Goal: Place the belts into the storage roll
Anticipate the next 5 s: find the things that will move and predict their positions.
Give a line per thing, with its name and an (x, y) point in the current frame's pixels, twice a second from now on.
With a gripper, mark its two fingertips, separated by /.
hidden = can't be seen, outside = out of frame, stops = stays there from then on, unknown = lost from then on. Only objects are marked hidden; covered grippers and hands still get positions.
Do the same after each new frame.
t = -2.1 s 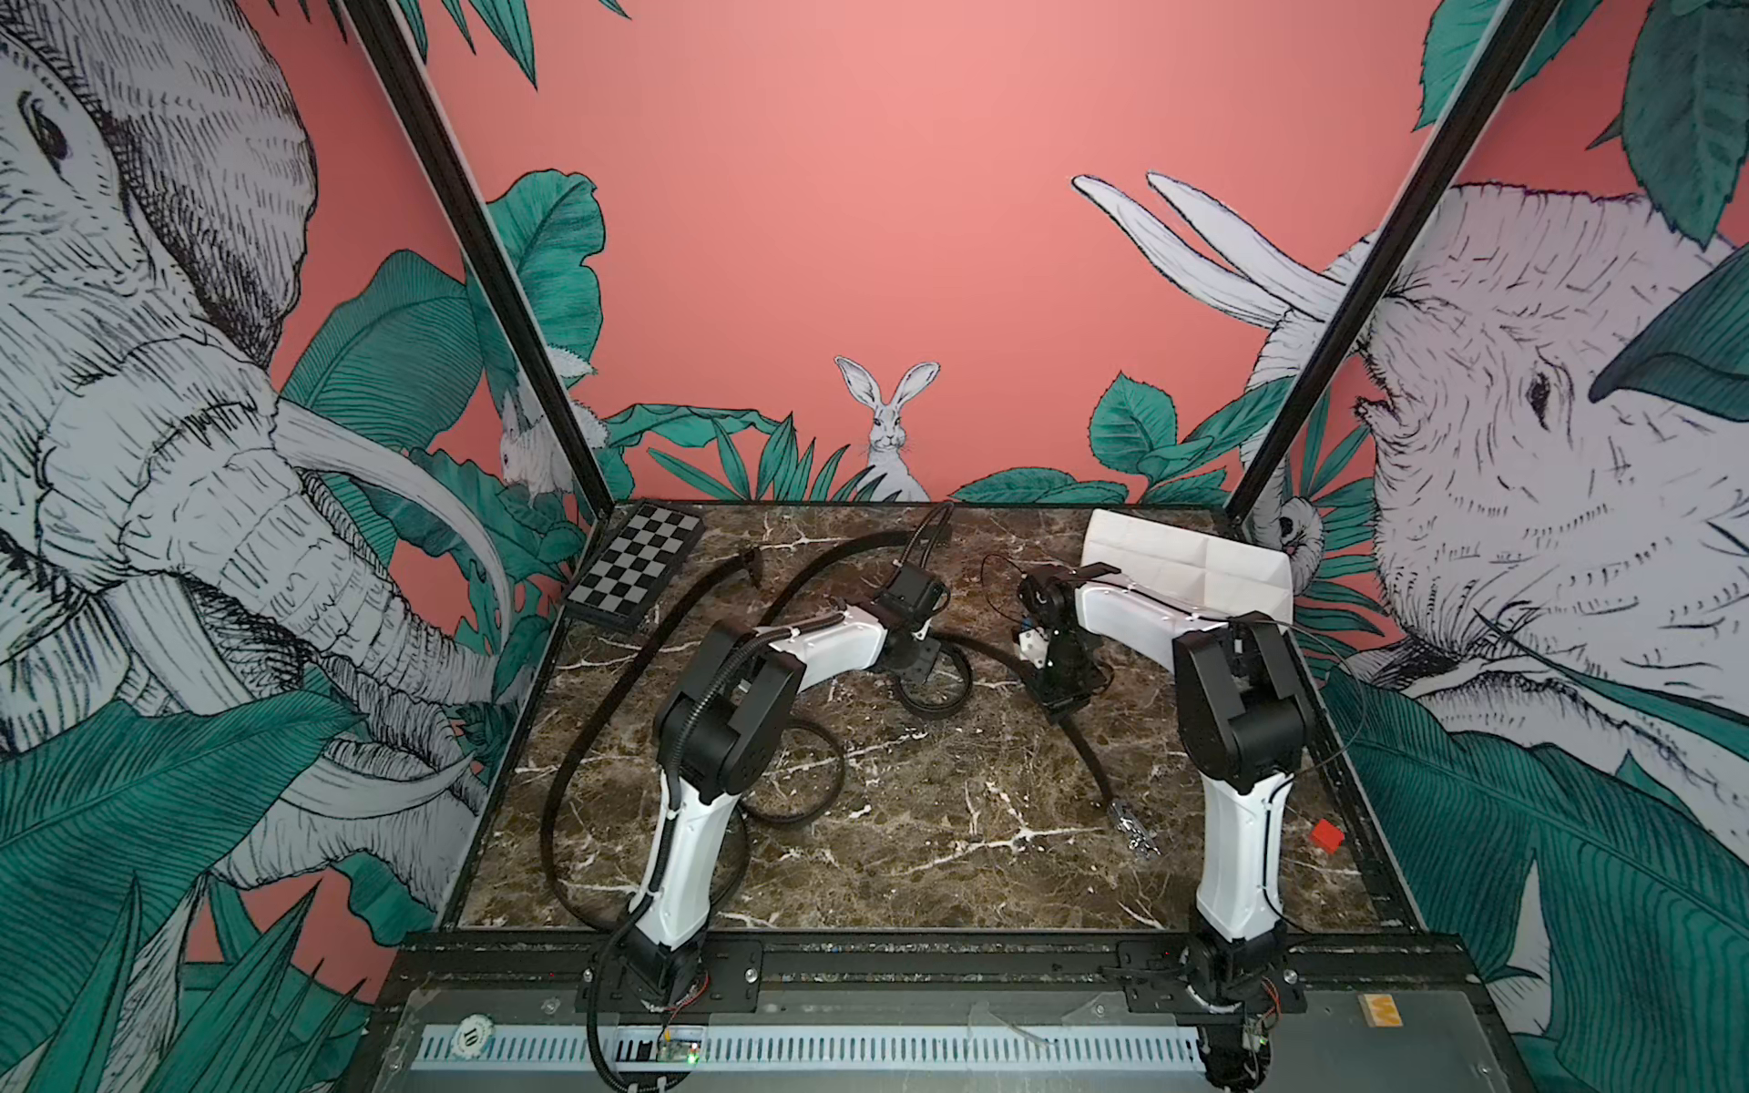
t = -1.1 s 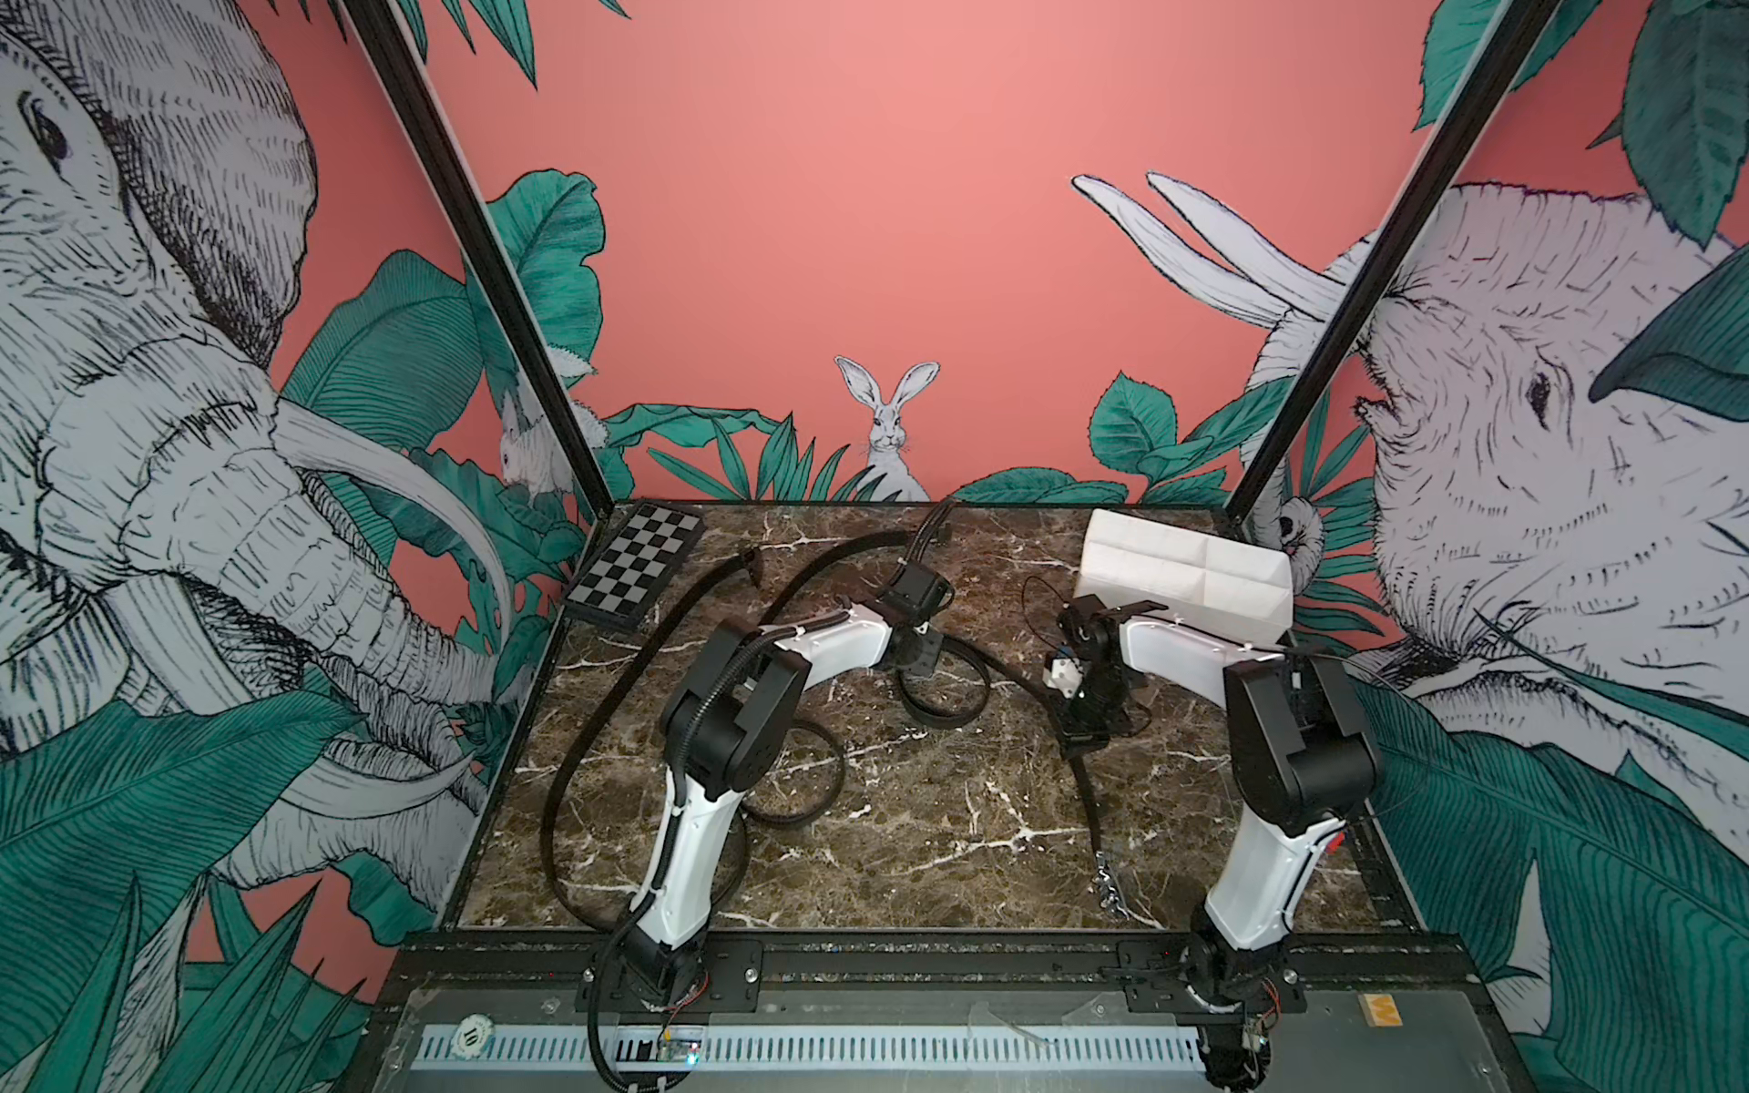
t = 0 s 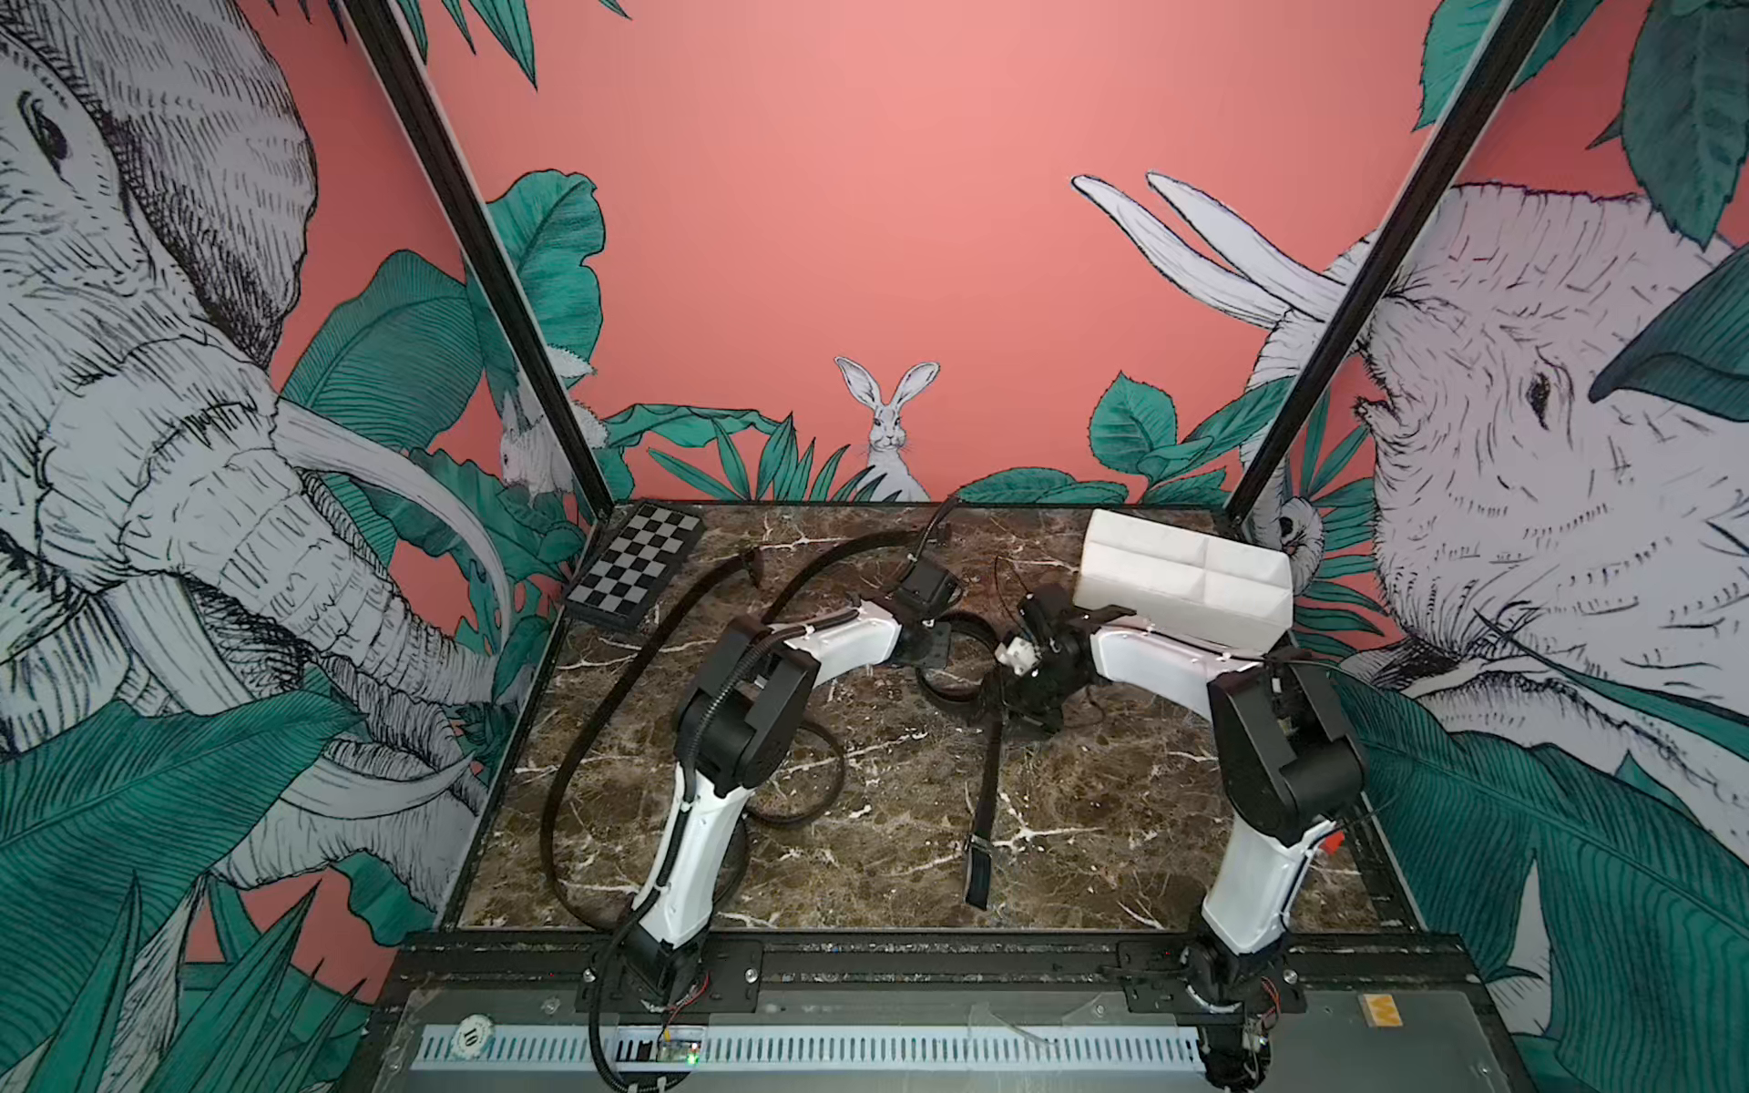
black belt with silver buckle: (967, 716) (973, 710) (978, 705) (976, 708) (976, 721) (976, 718) (974, 713) (969, 714) (962, 716) (1000, 702) (1006, 700)
left gripper: (915, 659)/(926, 664) (915, 659)/(926, 664) (915, 659)/(926, 664) (915, 661)/(926, 667) (920, 712)/(953, 705) (956, 754)/(987, 732) (987, 817)/(1022, 792) (972, 847)/(1004, 827) (924, 817)/(937, 809) (929, 741)/(940, 732) (917, 727)/(928, 719)
right gripper: (1014, 724)/(1041, 727) (1009, 682)/(1037, 683) (1004, 650)/(1029, 650) (995, 661)/(1011, 661) (995, 666)/(1011, 666) (995, 667)/(1011, 667) (995, 667)/(1011, 667) (1008, 666)/(1024, 666) (1036, 664)/(1052, 664) (1066, 700)/(1082, 700) (1077, 701)/(1093, 701)

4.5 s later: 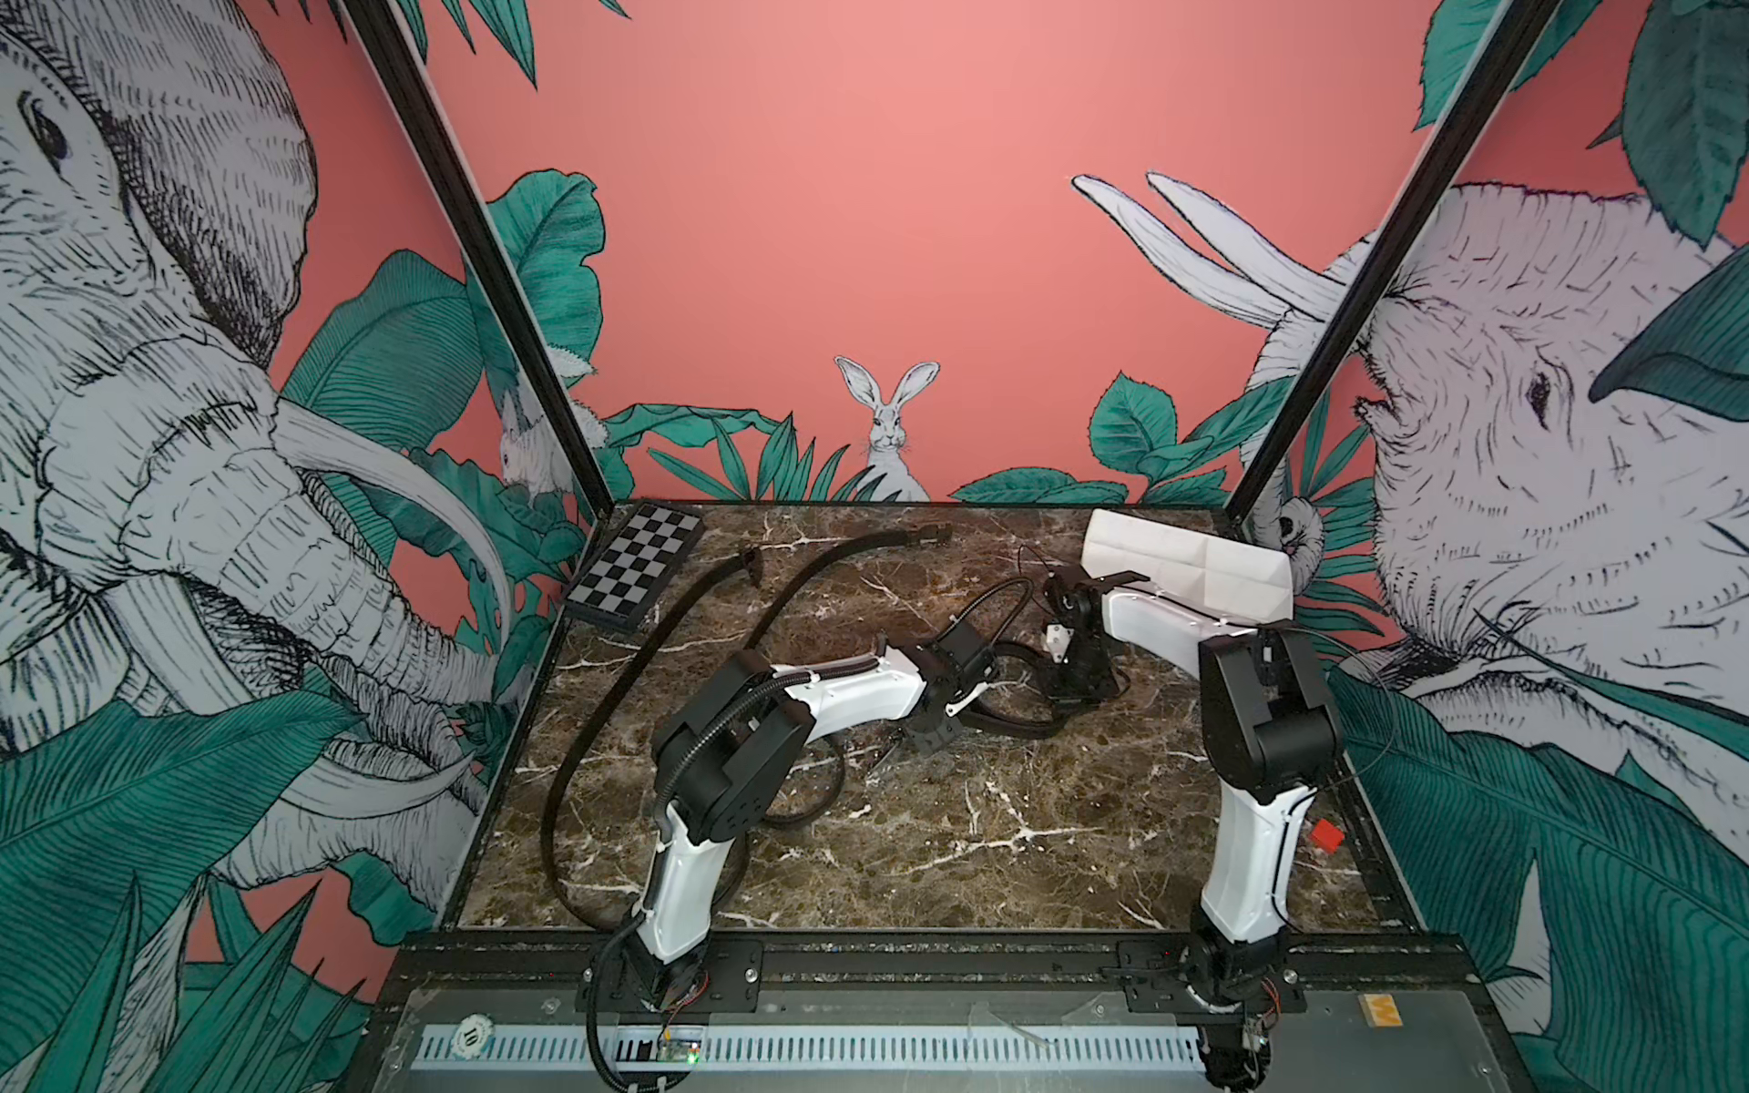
black belt with silver buckle: (1000, 702) (1006, 700) (1011, 697) (1032, 697) (1044, 698) (1035, 710) (1014, 735) (992, 757) (987, 761) (987, 775) (985, 784)
left gripper: (929, 741)/(940, 732) (917, 727)/(928, 719) (905, 713)/(915, 705) (888, 696)/(898, 688) (882, 683)/(893, 674) (907, 660)/(918, 655) (925, 646)/(937, 646) (902, 678)/(915, 678) (874, 733)/(900, 730) (927, 713)/(944, 697) (928, 736)/(948, 719)
right gripper: (1066, 700)/(1082, 700) (1077, 701)/(1093, 701) (1088, 702)/(1104, 702) (1112, 707)/(1128, 707) (1125, 713)/(1141, 713) (1095, 730)/(1111, 730) (1047, 756)/(1064, 756) (1036, 768)/(1052, 768) (1029, 781)/(1045, 781) (1015, 796)/(1032, 796) (1011, 798)/(1028, 798)

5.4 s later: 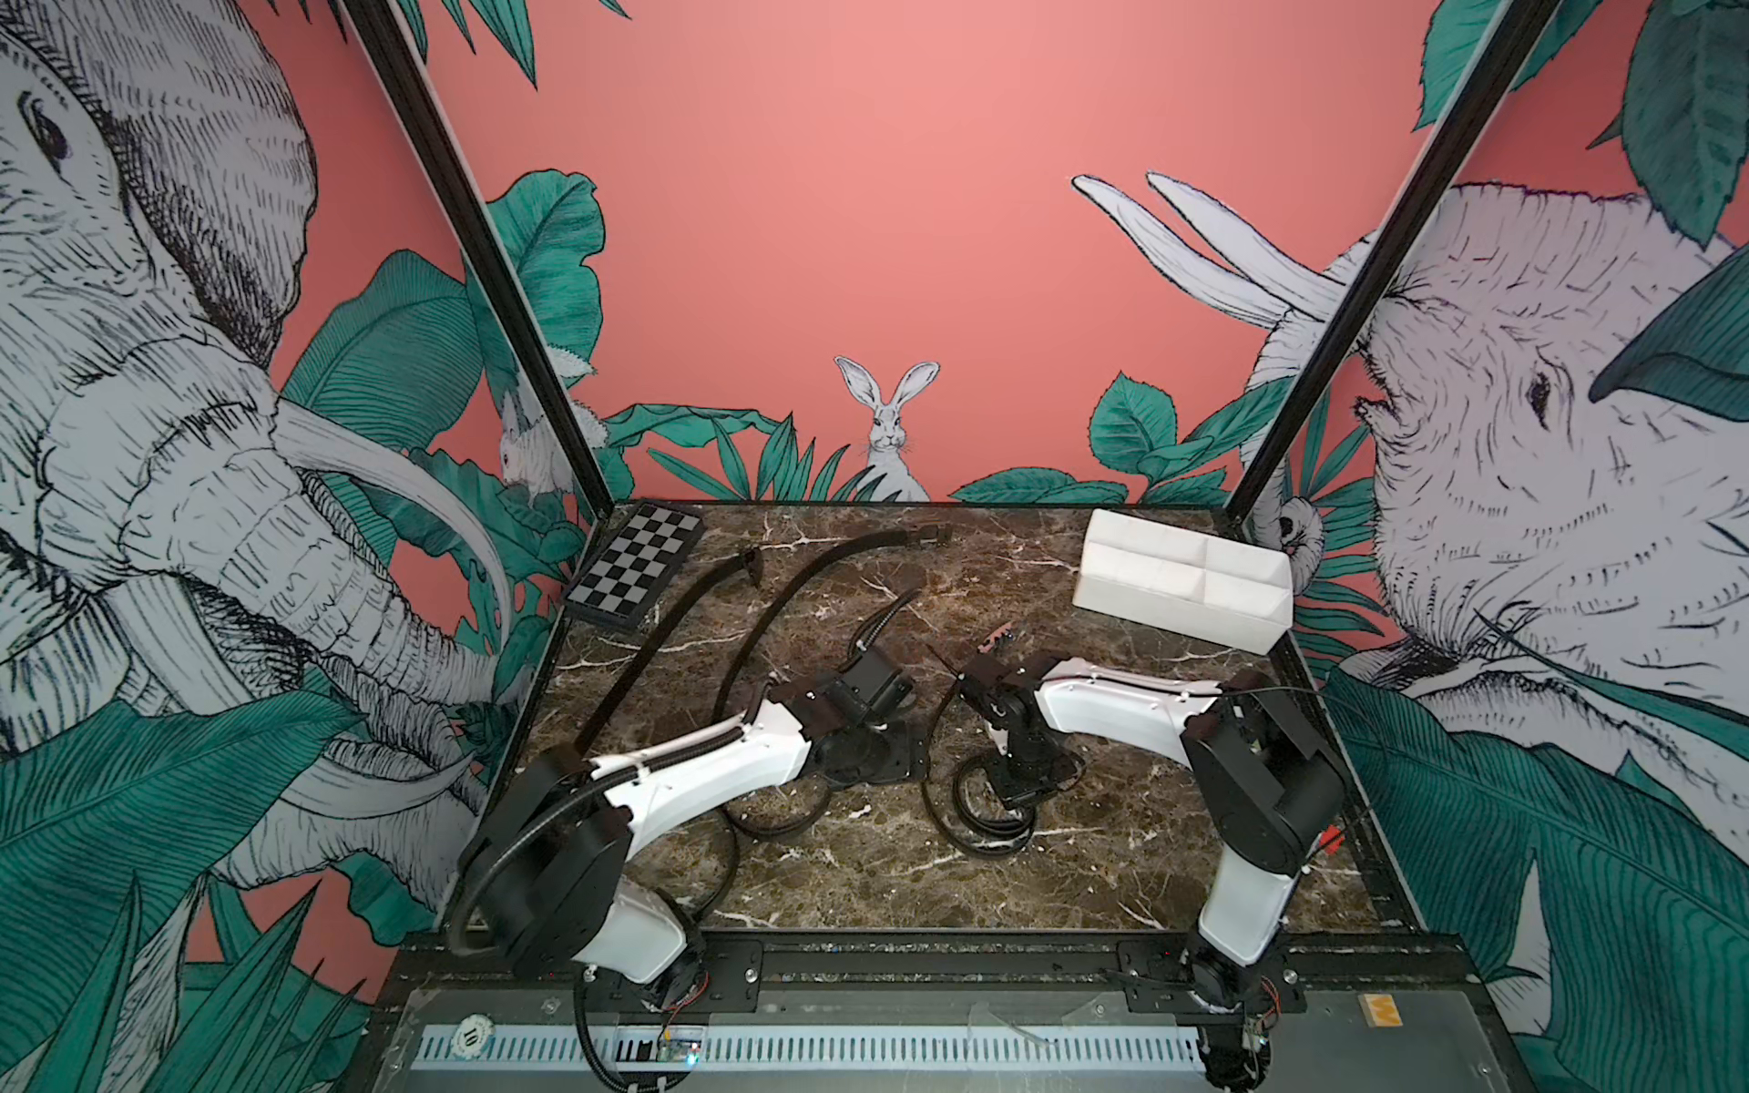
left gripper: (899, 781)/(921, 762) (913, 863)/(957, 839) (925, 863)/(960, 840) (932, 860)/(961, 839) (923, 845)/(956, 829) (922, 830)/(951, 819) (924, 802)/(940, 803) stops
right gripper: (1011, 798)/(1028, 798) (1014, 798)/(1030, 798) (1015, 798)/(1032, 798) (1017, 798)/(1033, 798) (1017, 797)/(1033, 797) (1022, 789)/(1038, 789) (1039, 756)/(1056, 758) (1029, 724)/(1045, 725) (1019, 692)/(1035, 692) (1024, 695)/(1041, 695) (1035, 703)/(1051, 703)

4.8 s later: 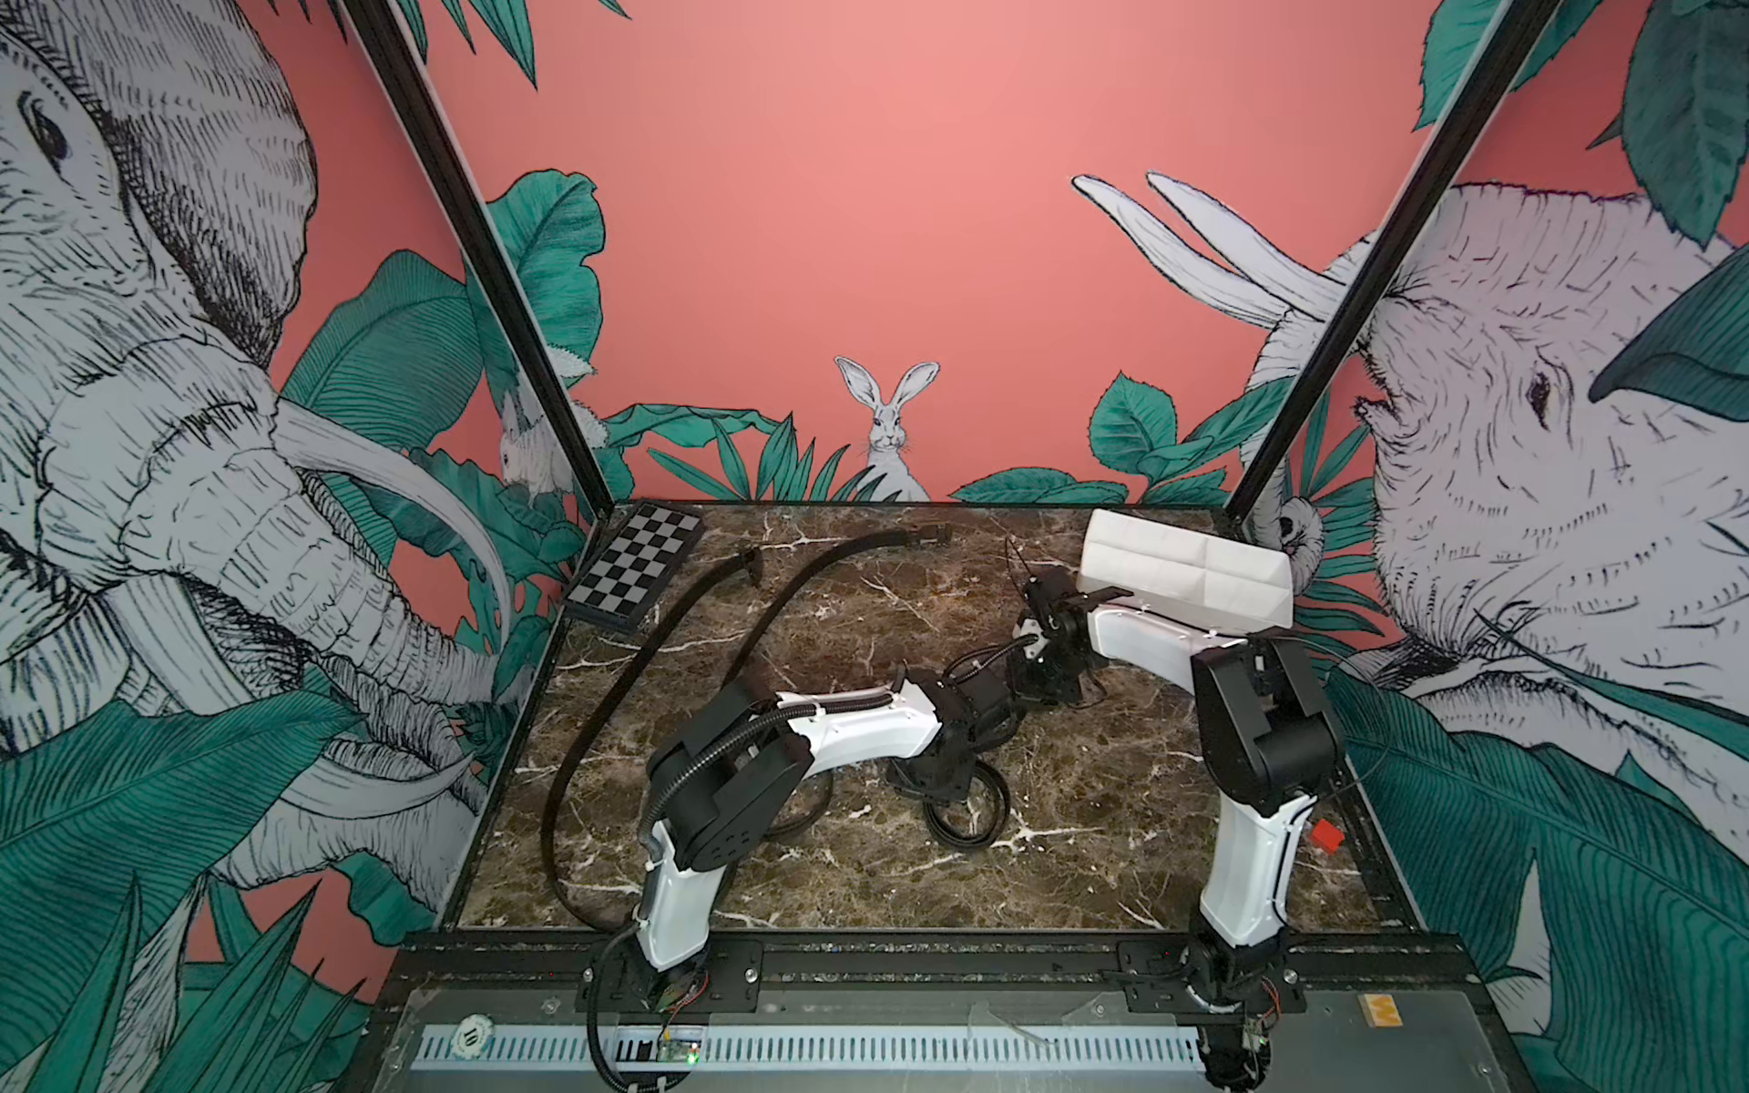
black belt with silver buckle: (978, 768) (981, 770) (983, 773) (989, 773) (980, 762) (951, 733) (943, 724) (894, 754) stops
left gripper: (924, 790)/(937, 795) (921, 788)/(935, 794) (919, 787)/(932, 793) (918, 785)/(932, 791) (909, 768)/(922, 773) (885, 727)/(898, 732) (872, 708)/(885, 713) stops
right gripper: (1030, 702)/(1047, 702) (1042, 705)/(1058, 705) (1053, 707)/(1070, 707) (1061, 716)/(1078, 716) (1055, 710)/(1074, 711) (1028, 683)/(1054, 686) (1000, 710)/(1030, 716) (946, 768)/(973, 781) (954, 669)/(978, 686) (938, 685)/(959, 704) (923, 700)/(940, 722)

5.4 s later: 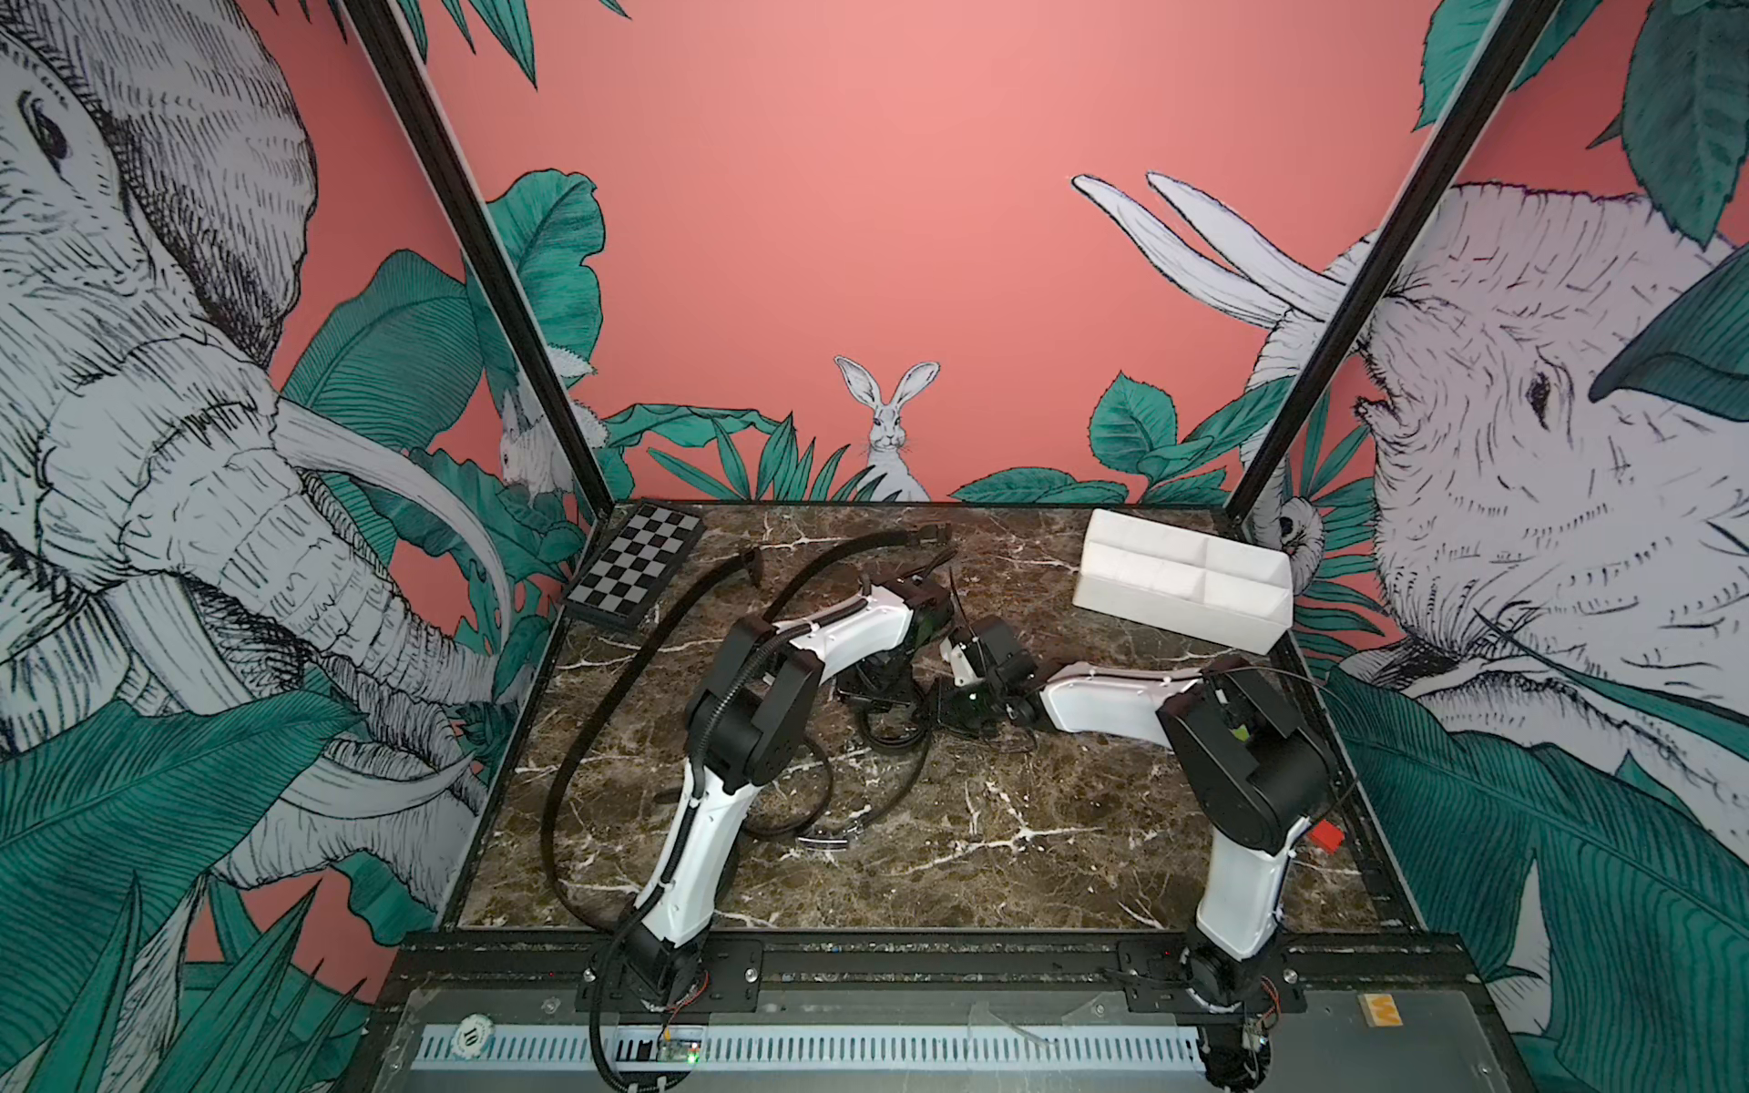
black belt with silver buckle: (885, 749) (914, 753) (943, 760) (965, 767) (974, 768) (976, 765) (980, 749) stops
left gripper: (866, 694)/(891, 700) (885, 702)/(918, 703) (906, 709)/(949, 701) (934, 710)/(962, 683) (945, 780)/(969, 746) (942, 860)/(971, 833) (918, 802)/(934, 792) (928, 770)/(943, 760) (937, 792)/(957, 775) (948, 798)/(969, 773) (939, 810)/(963, 786)
right gripper: (918, 705)/(937, 724) (947, 716)/(965, 730) (979, 728)/(995, 738) (1006, 738)/(1019, 745) (1011, 741)/(1025, 746) stops

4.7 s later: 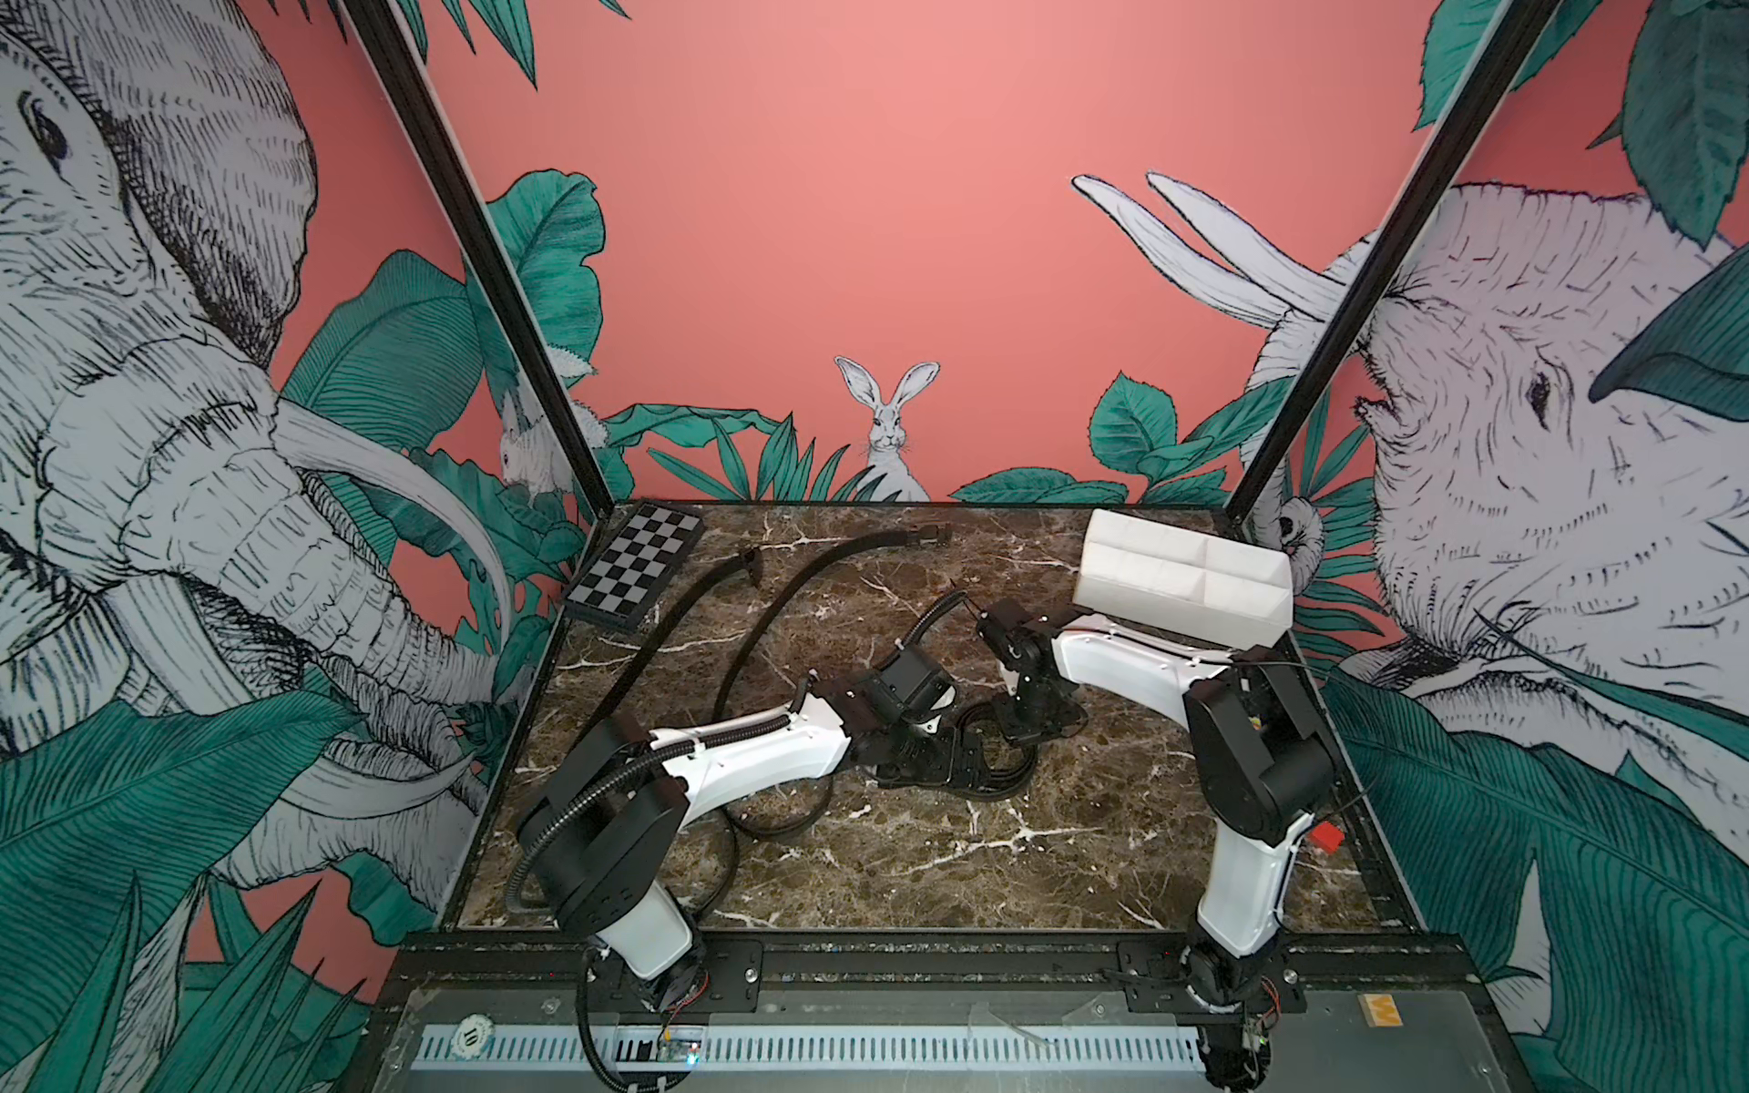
black belt with silver buckle: (987, 751) (987, 754) (989, 752) (989, 751) (987, 751) (969, 761) (957, 759) (958, 735) (961, 719) stops
left gripper: (954, 790)/(973, 762) (929, 824)/(957, 801) (935, 811)/(958, 791) (935, 795)/(957, 776) (932, 784)/(957, 771) (927, 763)/(946, 758) (929, 739)/(943, 739) (943, 716)/(957, 716) (953, 700)/(967, 700) stops
right gripper: (1019, 732)/(1033, 735) (1019, 735)/(1033, 737) (1019, 735)/(1033, 738) (1019, 735)/(1033, 738) (1017, 735)/(1033, 740) (1037, 746)/(1052, 728) (1047, 753)/(1064, 733) (1035, 750)/(1058, 770) (1025, 741)/(1052, 786) (1019, 723)/(1046, 769) (1020, 714)/(1046, 762)

